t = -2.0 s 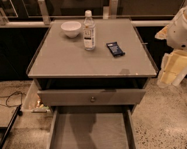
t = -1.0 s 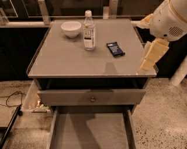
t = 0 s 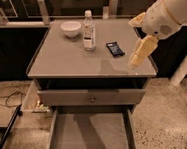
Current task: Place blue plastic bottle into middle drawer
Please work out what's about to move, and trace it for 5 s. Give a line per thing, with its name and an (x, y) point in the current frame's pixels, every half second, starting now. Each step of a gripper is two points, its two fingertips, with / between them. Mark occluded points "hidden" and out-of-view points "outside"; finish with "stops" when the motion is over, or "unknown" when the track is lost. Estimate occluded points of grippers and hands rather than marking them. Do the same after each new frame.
robot gripper: (131, 67)/(129, 23) (117, 59)/(120, 20) (109, 54)/(114, 19) (103, 51)/(110, 19) (99, 51)/(108, 20) (95, 50)/(105, 19) (91, 44)/(103, 13) (88, 39)/(102, 10) (86, 39)/(99, 11) (83, 40)/(96, 14) (81, 41)/(92, 17)

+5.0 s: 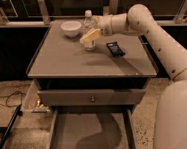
clear plastic tea bottle: (89, 32) (88, 32) (88, 32) (88, 32) (89, 32) (90, 31) (91, 31) (99, 39) (107, 47) (114, 57) (117, 70)
robot gripper: (81, 41)/(92, 17) (80, 36)/(89, 20) (80, 34)/(88, 21) (81, 34)/(88, 21) (81, 33)/(89, 21) (82, 33)/(90, 21) (83, 33)/(91, 20) (91, 41)/(100, 28) (98, 49)/(109, 35) (104, 60)/(116, 45) (107, 72)/(119, 58)

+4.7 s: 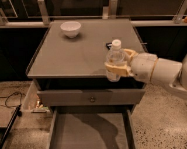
clear plastic tea bottle: (115, 62) (117, 73) (116, 80) (112, 84) (108, 98) (108, 108) (108, 113) (107, 117) (102, 122) (99, 126) (97, 128)
robot gripper: (105, 65)/(117, 51) (107, 76)/(120, 62) (106, 83)/(118, 68) (103, 88)/(115, 73) (100, 101)/(109, 86) (100, 111)/(109, 97) (101, 116)/(109, 102) (100, 120)/(107, 106) (96, 125)/(102, 112) (92, 129)/(98, 117) (91, 132)/(96, 119)

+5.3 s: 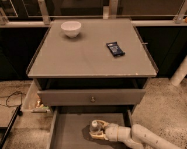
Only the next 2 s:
robot gripper: (90, 133)/(95, 120) (89, 134)/(94, 121) (89, 137)/(95, 120) (90, 142)/(97, 118) (91, 147)/(98, 115)

